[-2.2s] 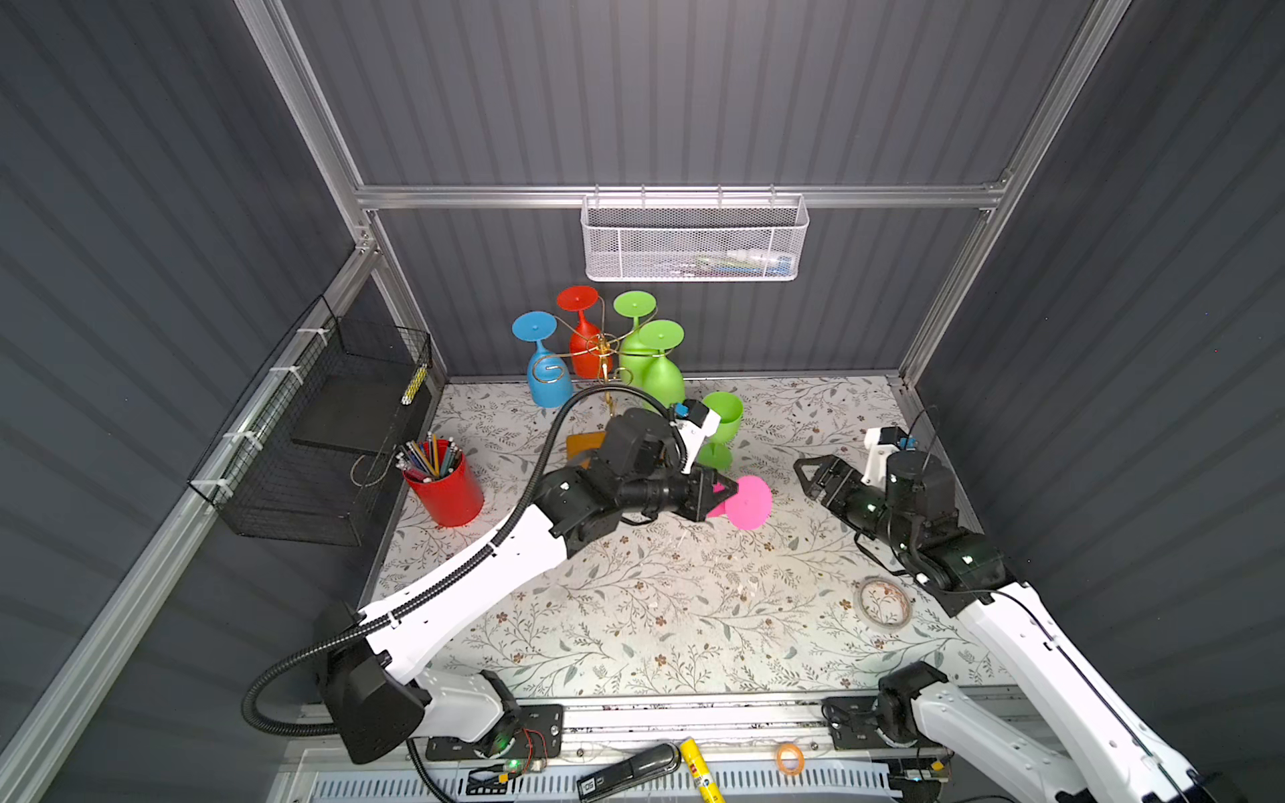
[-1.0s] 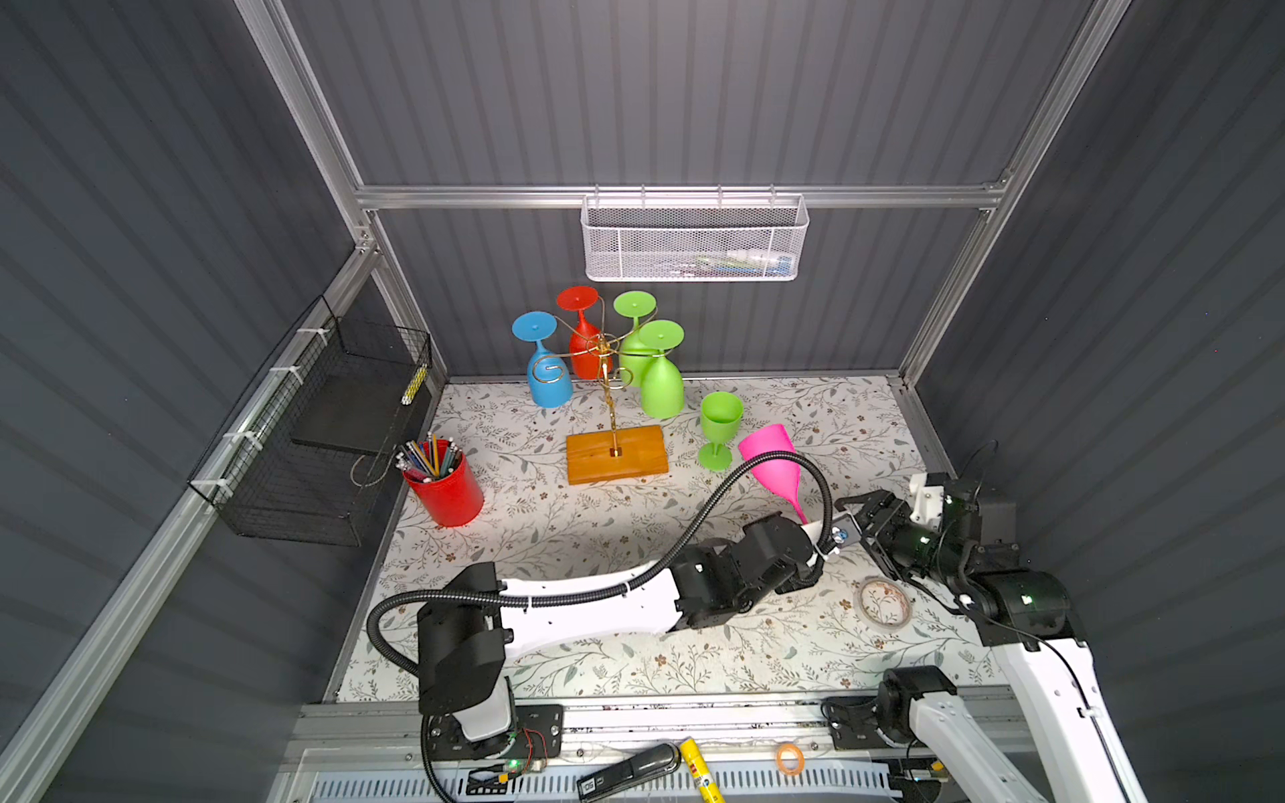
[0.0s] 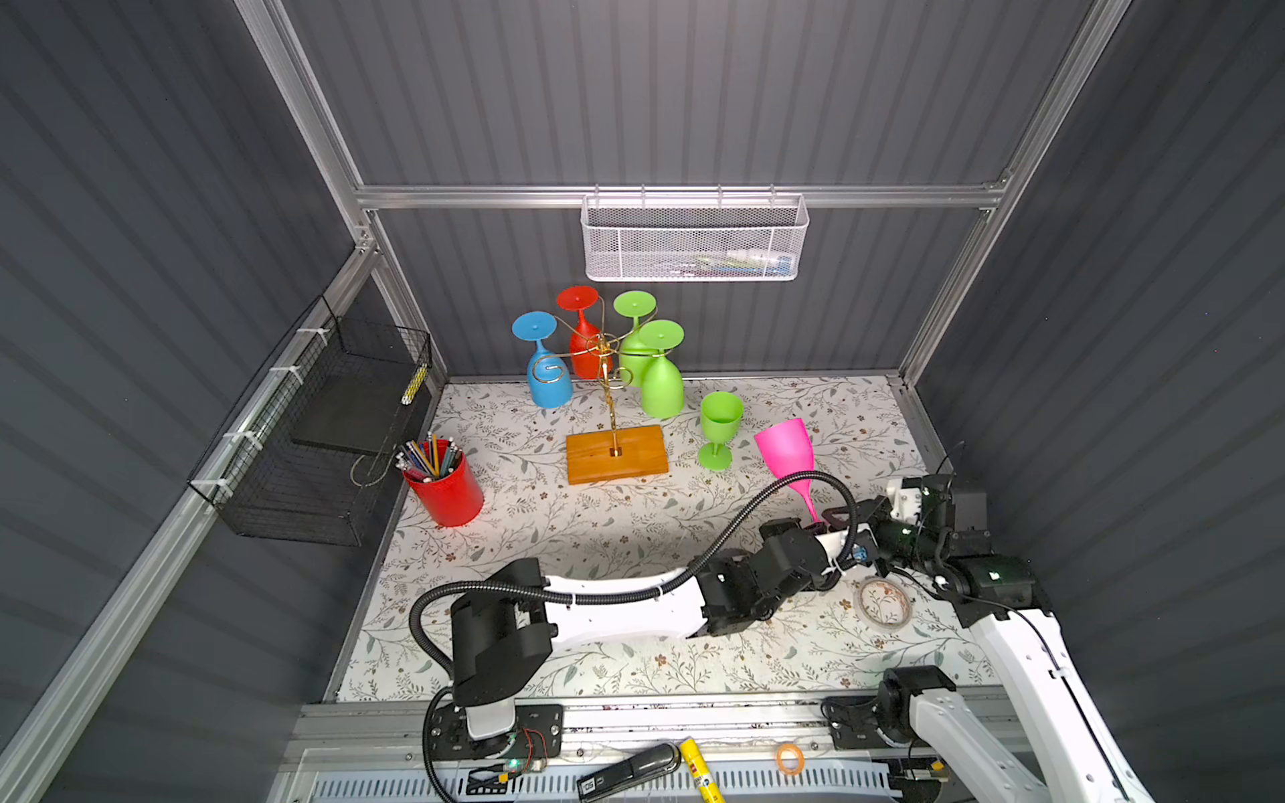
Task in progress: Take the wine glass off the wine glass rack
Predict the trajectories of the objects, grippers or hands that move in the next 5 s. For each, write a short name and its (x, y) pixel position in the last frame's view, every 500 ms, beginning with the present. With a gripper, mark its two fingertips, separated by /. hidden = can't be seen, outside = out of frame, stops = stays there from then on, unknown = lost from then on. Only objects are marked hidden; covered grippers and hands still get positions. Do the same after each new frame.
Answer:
pink wine glass: (793, 468) (790, 468) (792, 465) (798, 457) (809, 448) (811, 440) (805, 444) (798, 452) (783, 446) (764, 456) (728, 470)
robot's left gripper: (823, 526)/(823, 527) (824, 527)/(824, 528) (824, 512)/(834, 535) (811, 482)/(836, 522) (766, 415)/(797, 444) (780, 432)/(804, 456) (790, 435)/(804, 451) (795, 456)/(797, 458) (786, 456)/(786, 457) (777, 456)/(777, 457) (740, 484)/(741, 485)
robot's right gripper: (824, 513)/(830, 527) (827, 515)/(828, 518) (833, 513)/(834, 515) (841, 506)/(841, 507) (850, 489)/(850, 491) (848, 482)/(849, 483) (842, 481)/(843, 482) (834, 482)/(834, 483) (828, 475)/(839, 489) (832, 471)/(851, 491) (831, 471)/(853, 492)

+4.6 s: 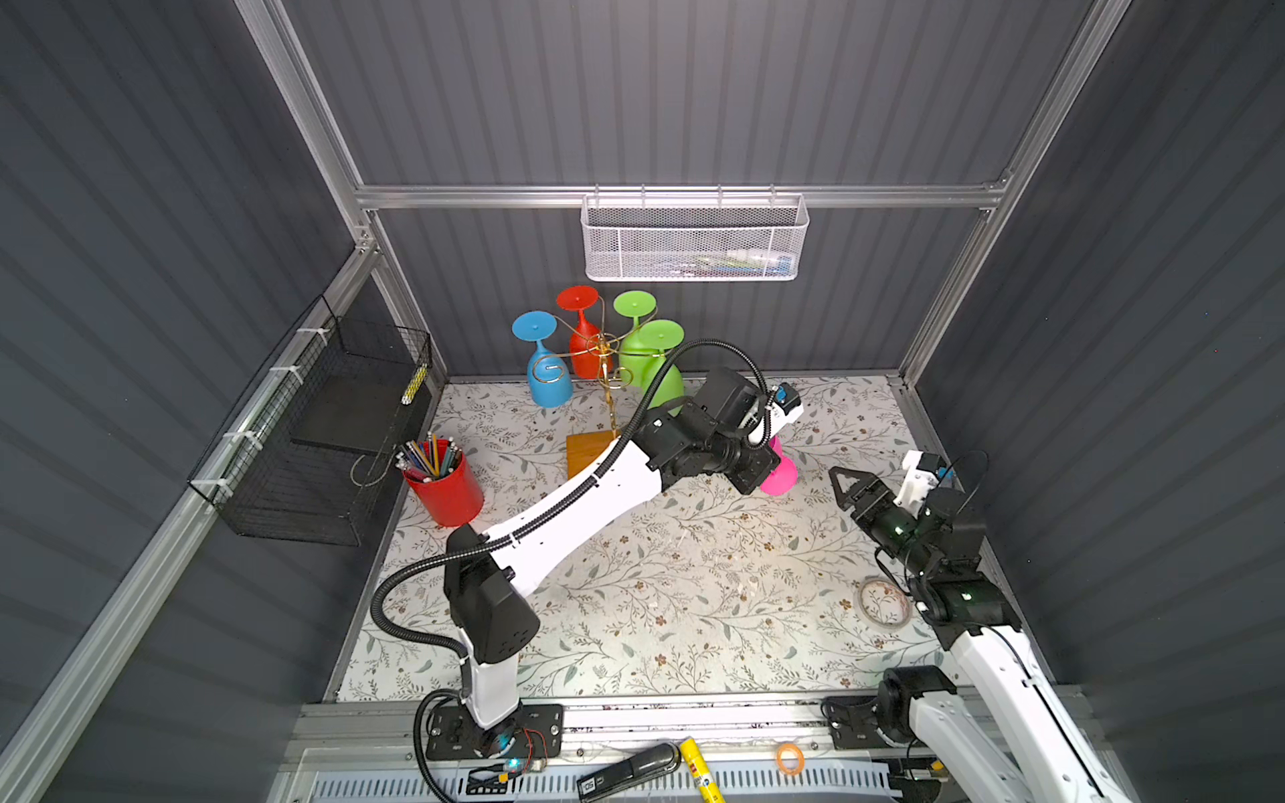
pink wine glass: (761, 458) (723, 472) (708, 473) stops
robot's left gripper: (773, 461)/(773, 462) (737, 486)/(738, 487) (726, 482)/(726, 483) (723, 483)/(724, 483) (716, 476)/(731, 489) (719, 458)/(743, 478) (723, 434)/(758, 463) (753, 413)/(791, 445) (708, 355)/(755, 385) (578, 354)/(632, 368) (563, 381)/(616, 394)
robot's right gripper: (833, 470)/(852, 490) (830, 471)/(853, 492) (831, 471)/(855, 491) (830, 471)/(855, 491) (830, 471)/(855, 492) (830, 471)/(855, 492) (831, 470)/(857, 491) (839, 457)/(864, 477) (814, 430)/(837, 449) (727, 366)/(745, 384) (690, 323)/(701, 341)

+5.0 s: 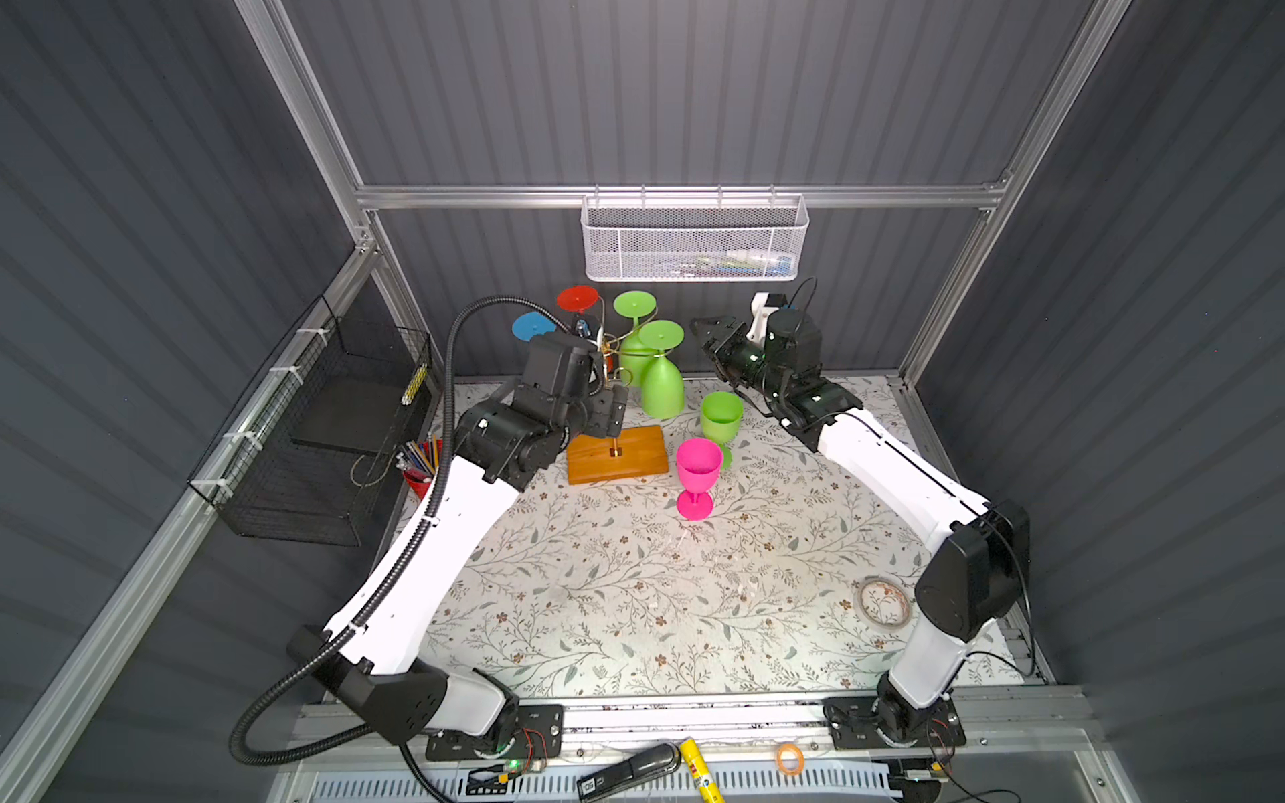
robot's right gripper: (689, 322)/(699, 339) (683, 323)/(690, 336) (677, 323)/(683, 335) (677, 324)/(681, 332) (675, 327)/(678, 331) (675, 327)/(675, 328) (677, 321)/(677, 322) (687, 321)/(687, 322) (685, 328)/(685, 329) (675, 334)/(676, 336) (663, 326)/(663, 327)

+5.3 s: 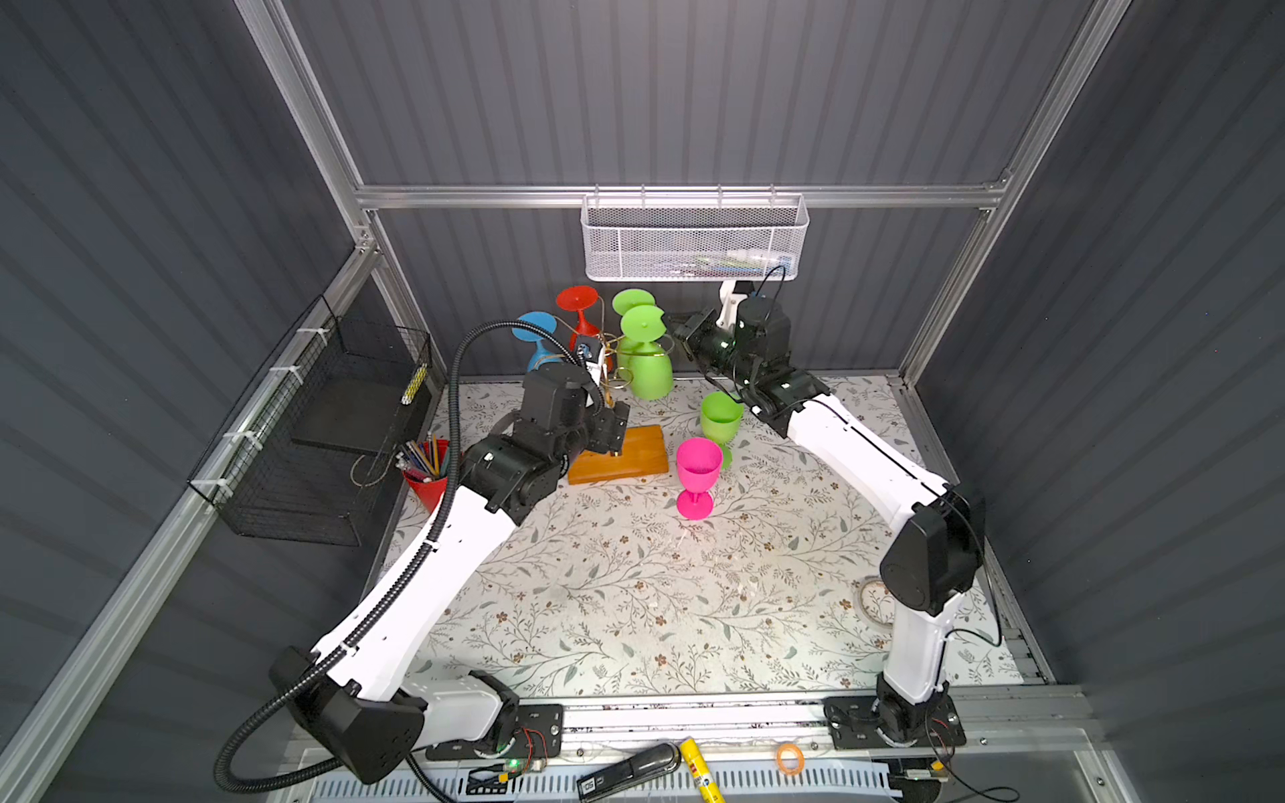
green wine glass: (649, 355) (663, 345) (681, 345) (726, 345) (745, 377) (729, 430) (721, 462) (712, 463) (703, 465) stops
robot's left gripper: (568, 391)/(620, 405) (568, 391)/(620, 405) (568, 391)/(620, 405) (568, 391)/(620, 405) (569, 406)/(622, 415) (573, 443)/(622, 439) (583, 495)/(624, 478) (603, 511)/(631, 483) (616, 514)/(637, 484) (637, 522)/(654, 496) (648, 519)/(658, 503)
robot's right gripper: (662, 317)/(663, 318) (675, 306)/(675, 308) (695, 307)/(695, 308) (744, 310)/(745, 311) (760, 350)/(761, 350) (729, 435)/(730, 434) (699, 492)/(700, 491) (685, 504)/(687, 503) (673, 516)/(674, 514) (660, 526)/(661, 524) (661, 524)/(662, 522)

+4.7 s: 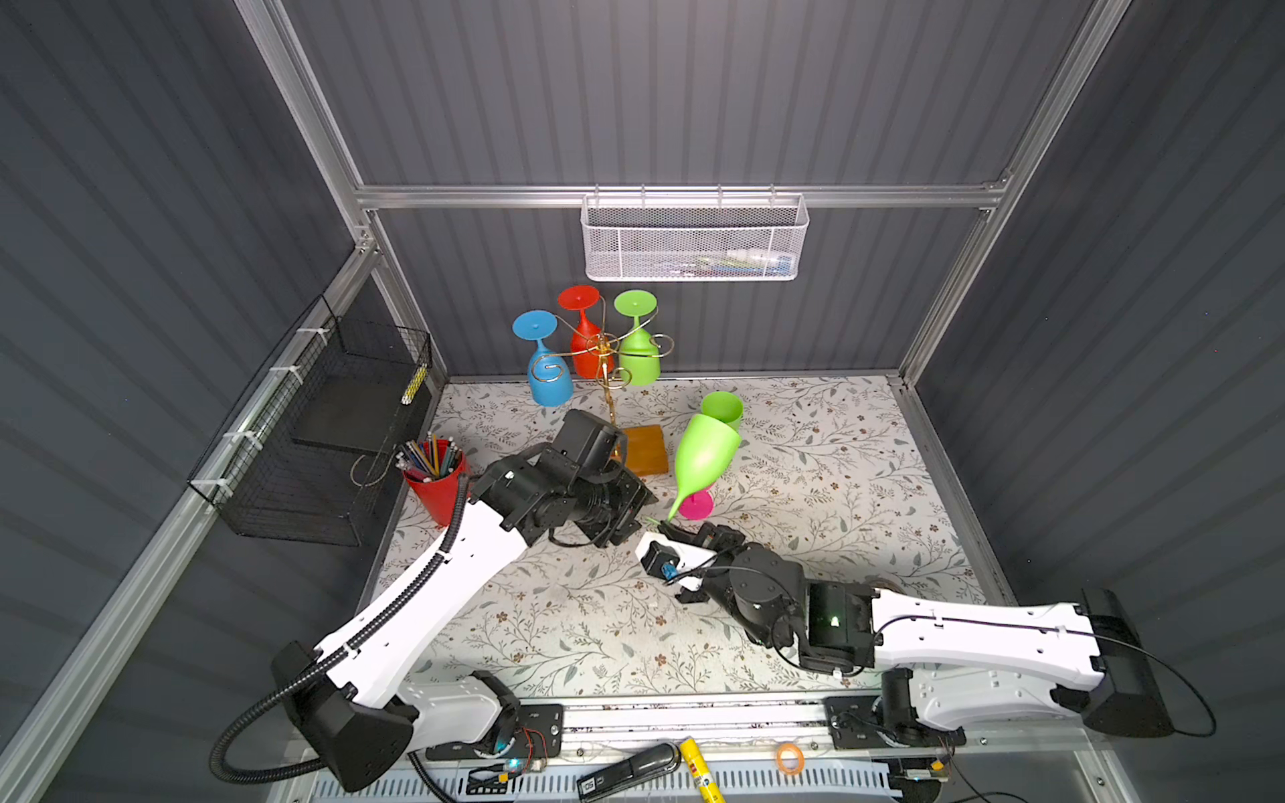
green wine glass: (699, 466) (701, 464) (704, 465) (700, 490) (685, 513) (688, 511) (691, 505) (687, 500) (685, 493) (741, 446) (791, 404)
robot's left gripper: (642, 524)/(657, 501) (650, 517)/(655, 508) (652, 512)/(652, 511) (643, 522)/(644, 521) (624, 533)/(625, 532) (629, 511)/(630, 510) (636, 500)/(637, 500) (635, 498)/(636, 497) (630, 496)/(630, 496) (602, 510)/(640, 488) (591, 495)/(637, 482)
robot's right gripper: (661, 524)/(662, 522) (661, 524)/(662, 522) (660, 526)/(661, 524) (664, 542)/(691, 500) (708, 525)/(742, 483) (727, 504)/(754, 474) (704, 513)/(721, 494) (703, 498)/(713, 488) (689, 491)/(690, 490) (729, 458)/(730, 457) (786, 387)/(788, 387)

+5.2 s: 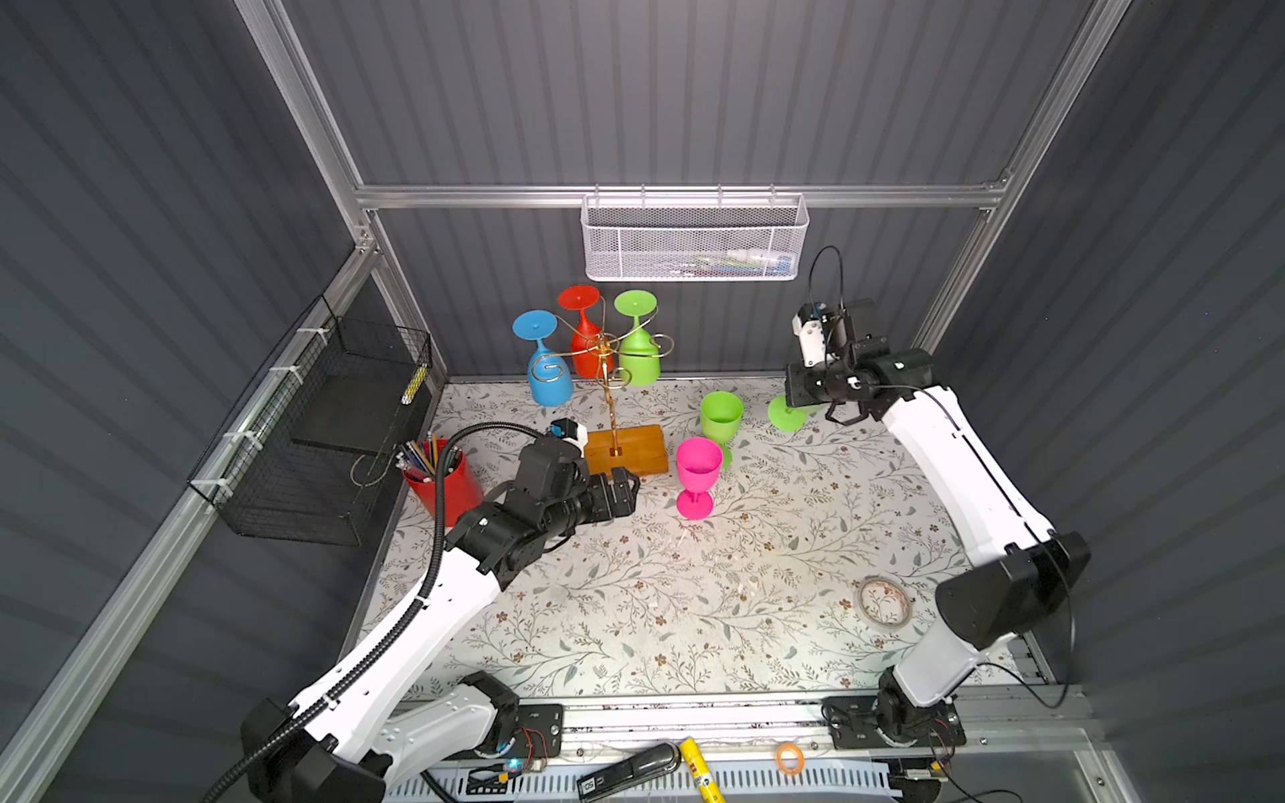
green wine glass: (801, 393) (775, 390) (757, 387) (749, 389) stops
robot's left gripper: (588, 490)/(637, 481) (589, 478)/(640, 478) (593, 474)/(645, 474) (595, 473)/(646, 473) (594, 472)/(645, 472) (580, 472)/(633, 471) (540, 427)/(602, 422) (515, 379)/(568, 364) (488, 360)/(512, 333) (513, 341)/(521, 320) (521, 331)/(524, 321)
robot's right gripper: (789, 383)/(790, 383) (757, 383)/(758, 382) (741, 389)/(742, 389) (733, 390)/(738, 387) (729, 387)/(744, 378) (735, 366)/(766, 351) (732, 389)/(769, 375) (696, 430)/(729, 411) (684, 450)/(713, 430) (678, 455)/(705, 434) (679, 458)/(706, 438)

